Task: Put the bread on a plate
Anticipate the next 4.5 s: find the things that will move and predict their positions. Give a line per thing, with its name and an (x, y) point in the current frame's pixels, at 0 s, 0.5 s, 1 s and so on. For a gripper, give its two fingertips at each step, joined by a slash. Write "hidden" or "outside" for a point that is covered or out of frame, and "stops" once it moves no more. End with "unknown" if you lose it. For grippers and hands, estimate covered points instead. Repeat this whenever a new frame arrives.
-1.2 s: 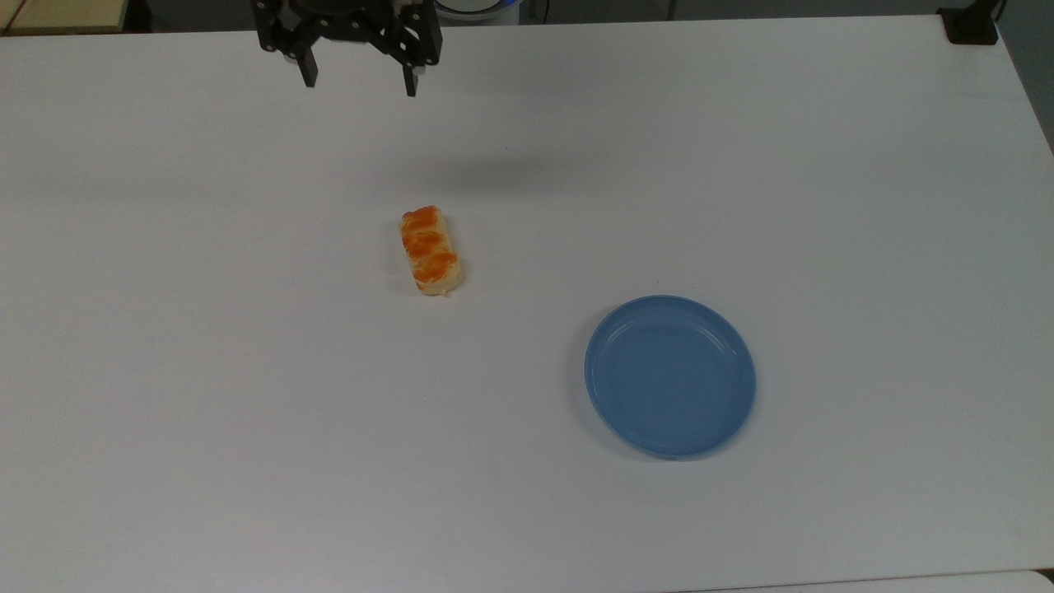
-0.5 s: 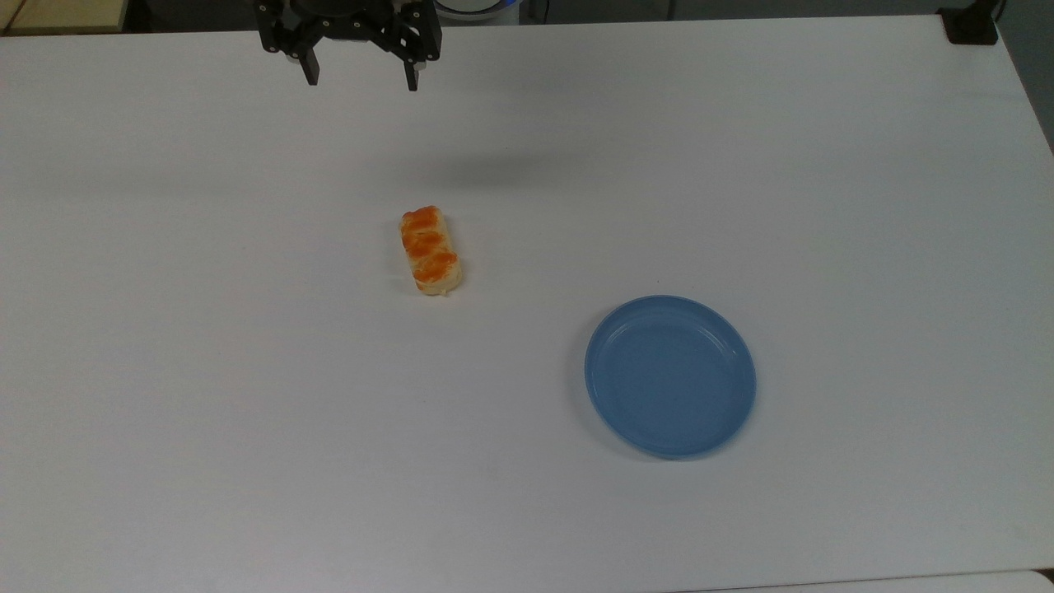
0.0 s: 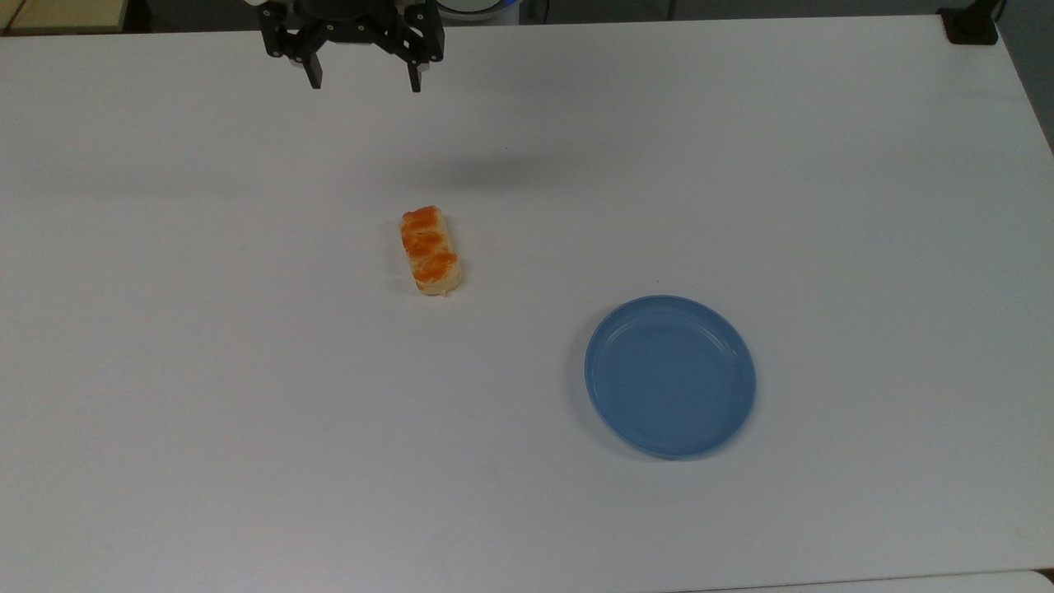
toasted bread: (430, 250) (430, 250) (430, 250) (430, 250) (436, 261) (451, 277) (582, 306) (646, 350) (646, 386) (646, 389)
gripper: (323, 82)/(413, 85) (339, 143)/(424, 142) (347, 216)/(423, 210) (375, 244)/(445, 234) (395, 250)/(440, 243) (426, 266)/(459, 262) (563, 298)/(603, 296) (622, 343)/(666, 341) (619, 347)/(698, 347) (451, 217)/(537, 225)

